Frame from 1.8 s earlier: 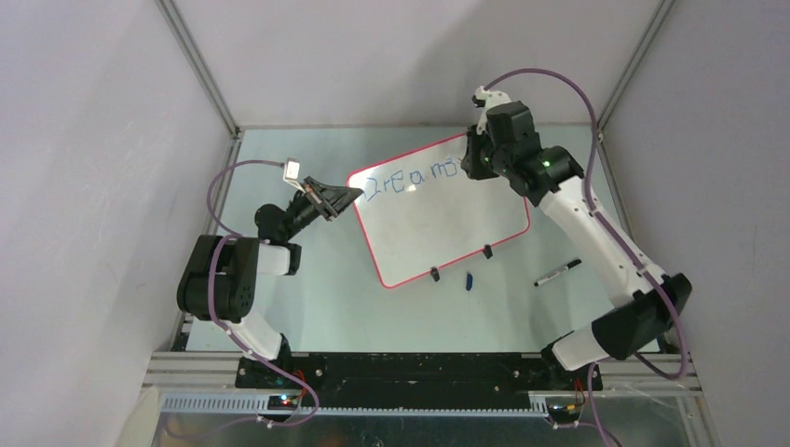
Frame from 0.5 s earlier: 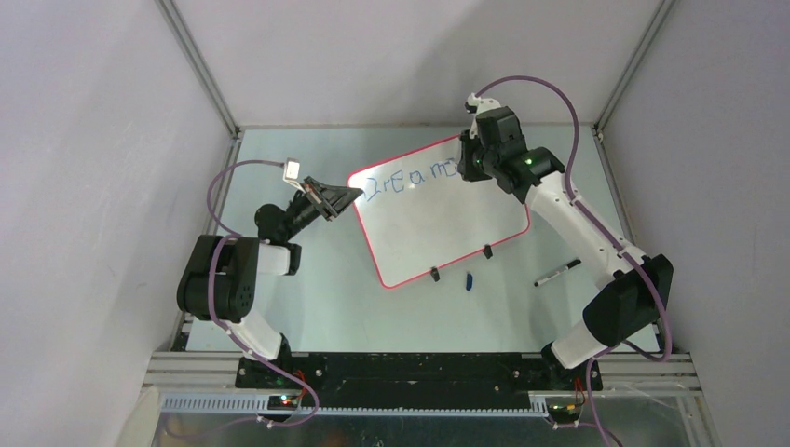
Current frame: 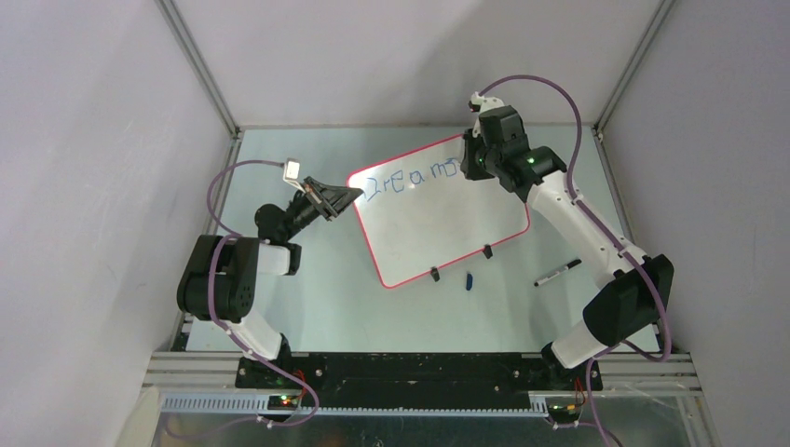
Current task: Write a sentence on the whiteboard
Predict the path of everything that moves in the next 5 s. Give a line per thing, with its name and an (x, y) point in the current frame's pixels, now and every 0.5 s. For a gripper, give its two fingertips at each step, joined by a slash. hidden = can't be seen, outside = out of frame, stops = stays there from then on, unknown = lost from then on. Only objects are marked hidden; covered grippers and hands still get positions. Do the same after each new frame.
white marker with blue ink: hidden hidden hidden hidden hidden (462, 197) (456, 221) (452, 228) (450, 229) (460, 222) (456, 222)
robot's right gripper: (465, 166)/(468, 166) (462, 165)/(465, 164) (457, 167)/(460, 167) (458, 170)/(461, 170) (464, 171)/(467, 170) (460, 186)/(463, 186) (456, 224)/(459, 223) (459, 226)/(461, 225) (451, 229)/(453, 228) (460, 223)/(463, 222) (461, 223)/(464, 222)

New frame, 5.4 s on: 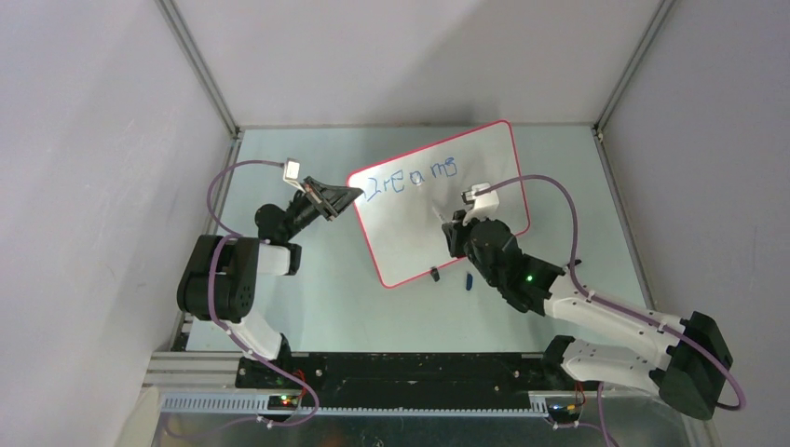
white marker with blue ink: (446, 225) (424, 226) (406, 233) (407, 236) (385, 239) (380, 241) hidden hidden hidden hidden hidden
robot's right gripper: (445, 225)/(448, 224) (413, 228)/(416, 227) (403, 235)/(406, 234) (403, 237)/(406, 237) (382, 240)/(385, 238) (384, 239)/(387, 238) (384, 232)/(387, 231) (381, 227)/(384, 226) (381, 226)/(384, 224) (381, 228)/(384, 227) (381, 237)/(384, 236)

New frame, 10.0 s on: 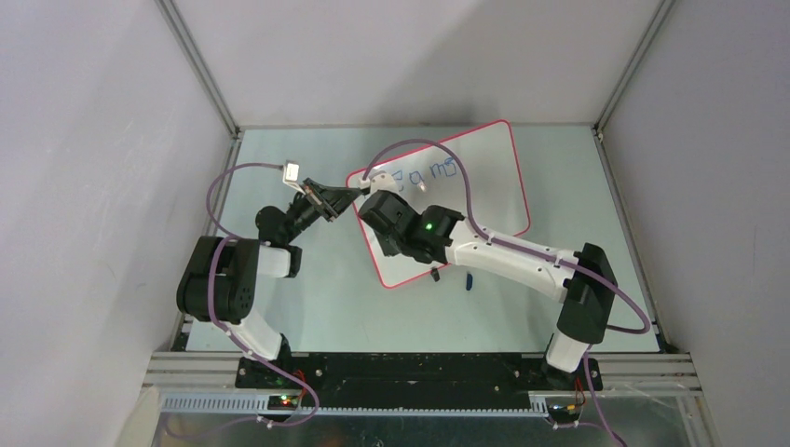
robot's right gripper: (388, 238)/(391, 237) (393, 234)/(396, 232) (399, 227)/(402, 225) (397, 230)/(400, 228) stops

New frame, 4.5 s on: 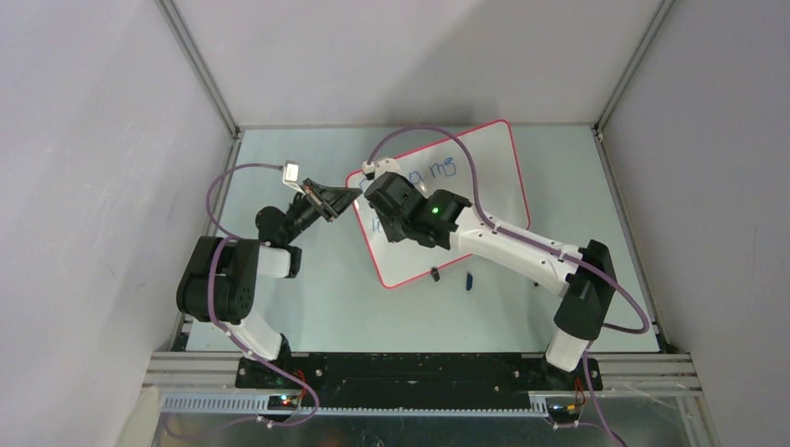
robot's right gripper: (392, 225)/(395, 224) (392, 229)/(394, 227) (395, 231)/(398, 229) (398, 225)/(401, 223) (397, 222)/(400, 221) (403, 233)/(406, 231) (401, 240)/(403, 238) (400, 241)/(403, 239) (402, 235)/(405, 233) stops

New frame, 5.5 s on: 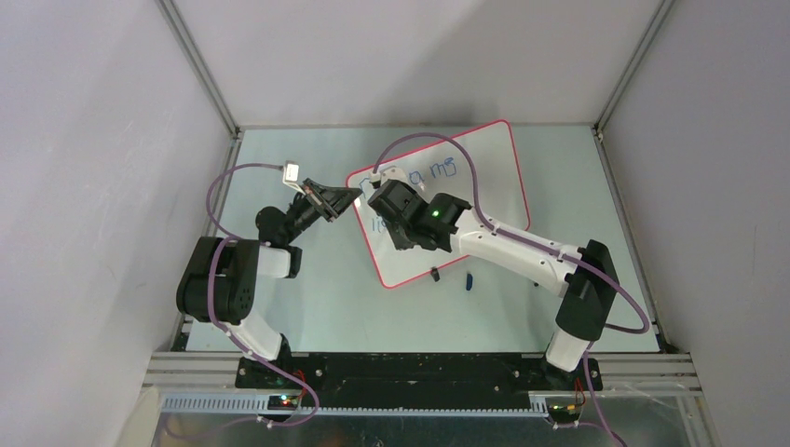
robot's right gripper: (402, 235)/(404, 233) (404, 241)/(406, 240) (403, 250)/(406, 248) (398, 248)/(400, 246) (396, 247)/(399, 246) (402, 253)/(405, 251) (407, 246)/(409, 244) (415, 229)/(418, 228) (416, 233)/(419, 232) (423, 241)/(426, 240) (405, 230)/(408, 229)

